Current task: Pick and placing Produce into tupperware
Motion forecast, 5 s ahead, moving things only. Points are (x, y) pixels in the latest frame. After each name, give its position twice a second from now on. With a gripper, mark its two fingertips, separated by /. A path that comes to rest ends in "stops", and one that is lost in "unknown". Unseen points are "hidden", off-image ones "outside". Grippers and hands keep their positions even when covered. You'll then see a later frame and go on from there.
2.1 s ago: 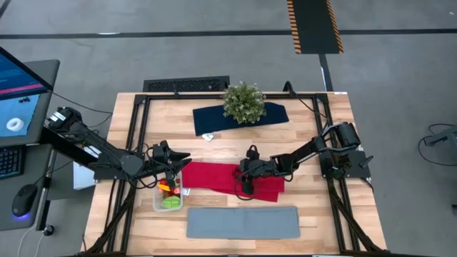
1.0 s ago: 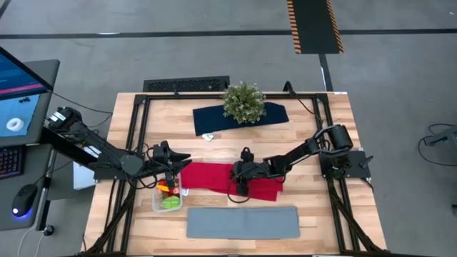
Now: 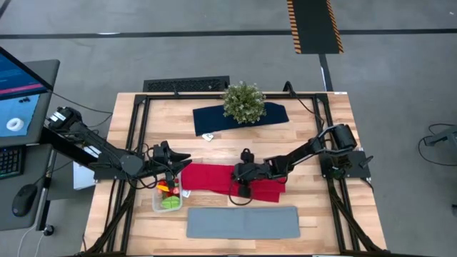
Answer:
small red toy produce: hidden hidden (229, 172) (223, 174) (221, 183) (221, 185) (221, 188) stops
robot's left gripper: (191, 156)/(192, 160) (191, 156)/(193, 160) (192, 158)/(193, 162) (198, 162)/(199, 167) (210, 173)/(211, 178) (230, 184)/(230, 190) stops
robot's right gripper: (231, 178)/(232, 174) (231, 177)/(231, 175) (228, 174)/(228, 172) (222, 175)/(222, 172) (219, 184)/(219, 181) (221, 194)/(221, 190) (222, 192)/(221, 188) stops

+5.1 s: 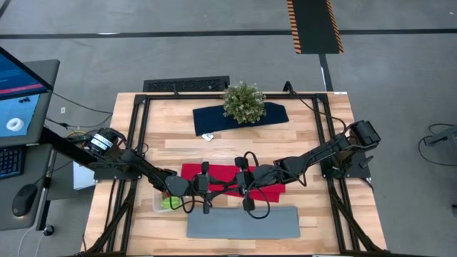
robot's right gripper: (224, 190)/(223, 187) (224, 192)/(223, 187) (224, 192)/(223, 187) (224, 192)/(223, 186) (225, 192)/(224, 187) (235, 185)/(234, 179) (254, 187)/(255, 179) (257, 197)/(257, 189) stops

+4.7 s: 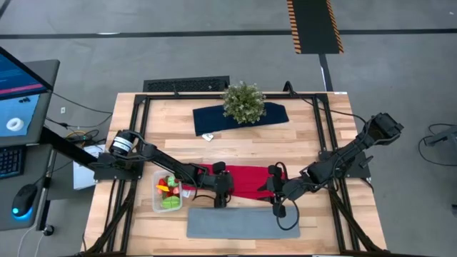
robot's left gripper: (232, 183)/(232, 191) (233, 184)/(233, 190) (234, 187)/(234, 188) (233, 187)/(233, 187) (236, 183)/(236, 188) (238, 184)/(238, 192) (240, 187)/(240, 190) (240, 192)/(240, 192) (235, 190)/(235, 190) (238, 187)/(238, 188) (239, 186)/(239, 194)

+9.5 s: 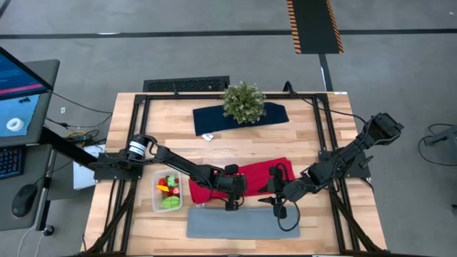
robot's left gripper: (242, 188)/(242, 194) (242, 189)/(242, 194) (244, 189)/(244, 194) (246, 189)/(245, 194) (245, 188)/(245, 193) (245, 189)/(245, 194) (245, 191)/(245, 192) (244, 191)/(244, 192) (232, 191)/(232, 193) (222, 192)/(222, 195) (186, 184)/(187, 186)

